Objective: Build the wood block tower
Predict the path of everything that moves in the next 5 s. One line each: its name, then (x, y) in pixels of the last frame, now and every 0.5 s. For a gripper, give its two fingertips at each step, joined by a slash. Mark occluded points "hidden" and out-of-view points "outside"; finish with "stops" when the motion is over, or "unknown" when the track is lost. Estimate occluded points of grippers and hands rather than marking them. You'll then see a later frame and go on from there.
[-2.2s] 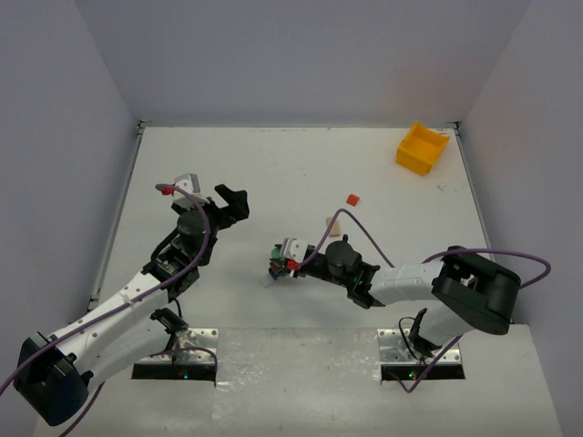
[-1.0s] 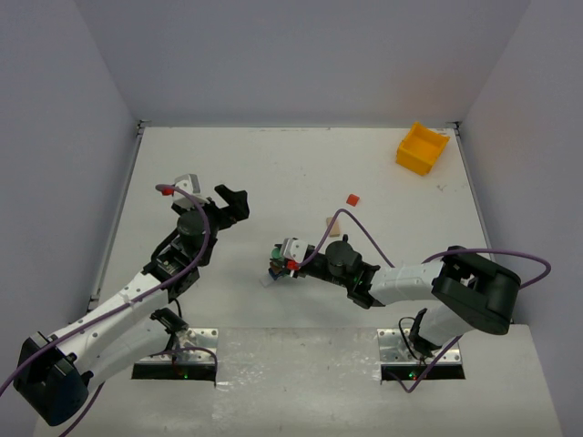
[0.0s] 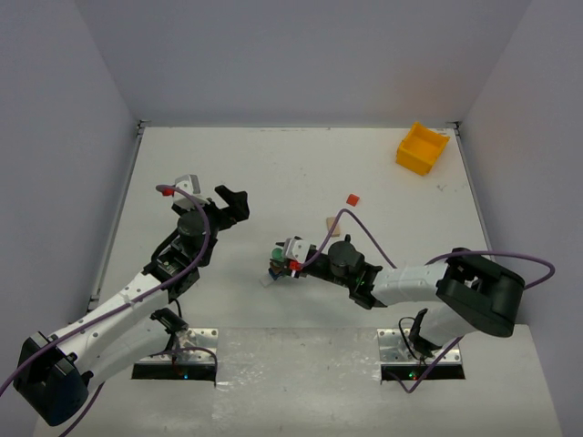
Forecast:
flat tan wooden block: (333, 227) (333, 227) (333, 227) (333, 227) (333, 227) (333, 227) (333, 227) hidden (283, 226) (276, 250) (277, 248)
robot's left gripper: (214, 200)/(243, 192) (214, 200)/(243, 192) (214, 199)/(243, 192) (214, 200)/(244, 193) (212, 201)/(242, 193) (211, 204)/(241, 195) (212, 204)/(241, 196) (216, 204)/(246, 198) (212, 209)/(242, 204) (206, 211)/(237, 205) (206, 212)/(236, 205)
robot's right gripper: (271, 259)/(276, 246) (268, 269)/(280, 236) (278, 249)/(299, 220) (334, 199)/(365, 198) (326, 214)/(353, 213) (320, 229)/(343, 223) (329, 227)/(336, 225) (313, 212)/(317, 207) (285, 243)/(281, 235) (279, 254)/(275, 246) (281, 253)/(278, 245)

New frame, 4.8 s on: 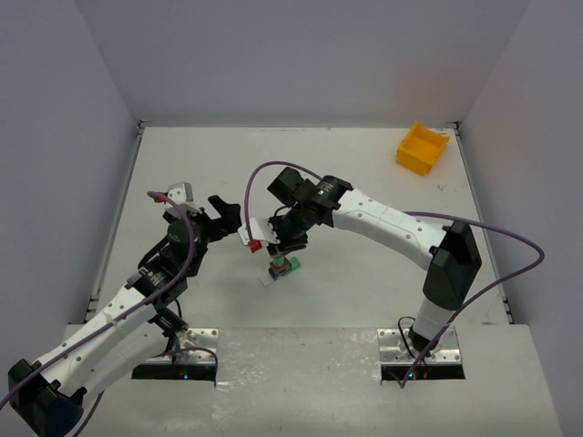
robot's left gripper: (206, 212)/(236, 205) (206, 212)/(236, 205) (206, 212)/(237, 206) (207, 213)/(237, 206) (207, 213)/(238, 207) (208, 213)/(239, 206) (209, 212)/(239, 206) (209, 212)/(239, 206) (210, 212)/(240, 206) (209, 212)/(240, 206) (205, 199)/(235, 191)
robot's right gripper: (281, 253)/(278, 245) (280, 255)/(277, 247) (280, 257)/(277, 249) (280, 258)/(276, 249) (280, 258)/(276, 248) (281, 261)/(274, 244) (279, 259)/(271, 241) (278, 257)/(270, 239) (279, 257)/(270, 237) (290, 238)/(287, 208) (329, 169)/(358, 146)

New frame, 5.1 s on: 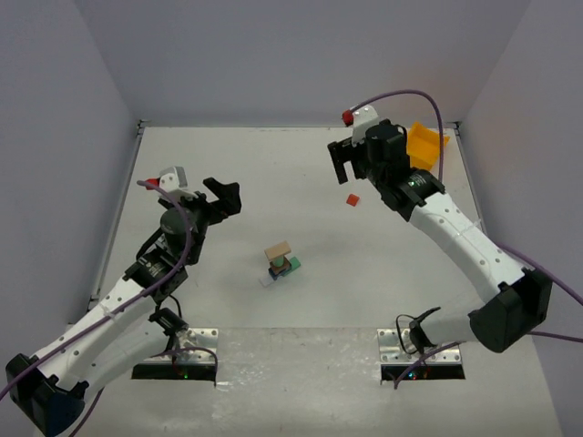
small red block: (353, 199) (353, 199) (353, 199) (353, 199) (353, 199) (353, 200) (341, 186) hidden hidden hidden hidden
robot's right gripper: (340, 159)/(374, 148) (353, 182)/(381, 194) (347, 187)/(369, 199) (351, 191)/(365, 198) (350, 194)/(362, 200) (353, 196)/(358, 199) (338, 183)/(345, 183) (295, 221)/(294, 212) (272, 246)/(268, 238) (275, 253)/(272, 245) (276, 253)/(272, 246)

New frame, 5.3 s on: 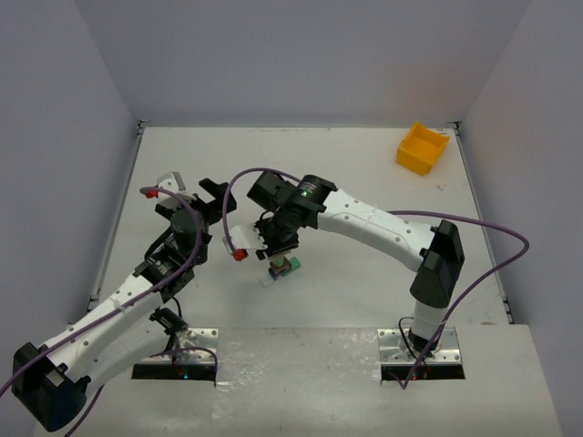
robot's right gripper: (276, 251)/(272, 243) (276, 248)/(272, 240) (275, 249)/(272, 242) (275, 251)/(272, 243) (276, 252)/(273, 244) (277, 251)/(273, 244) (277, 252)/(274, 244) (277, 253)/(274, 245) (278, 253)/(274, 245) (278, 255)/(274, 244) (282, 264)/(269, 234)

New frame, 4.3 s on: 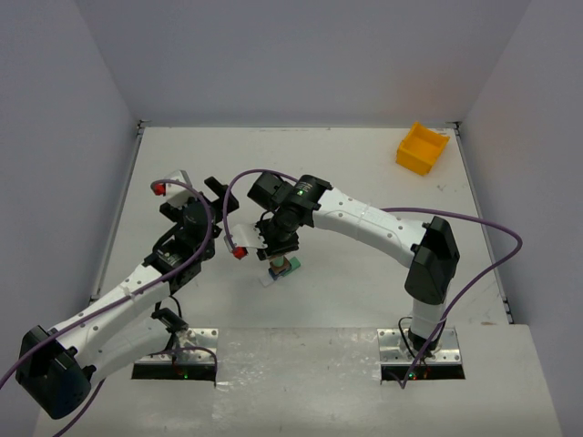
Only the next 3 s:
robot's left gripper: (195, 200)/(225, 186) (195, 200)/(225, 186) (195, 200)/(225, 186) (192, 199)/(222, 185) (193, 198)/(223, 183) (184, 198)/(212, 180) (179, 199)/(206, 180)
robot's right gripper: (278, 254)/(274, 245) (278, 255)/(273, 243) (281, 264)/(268, 233) (298, 233)/(295, 197) (364, 185)/(389, 176) (385, 206)/(408, 221) (393, 205)/(414, 221)

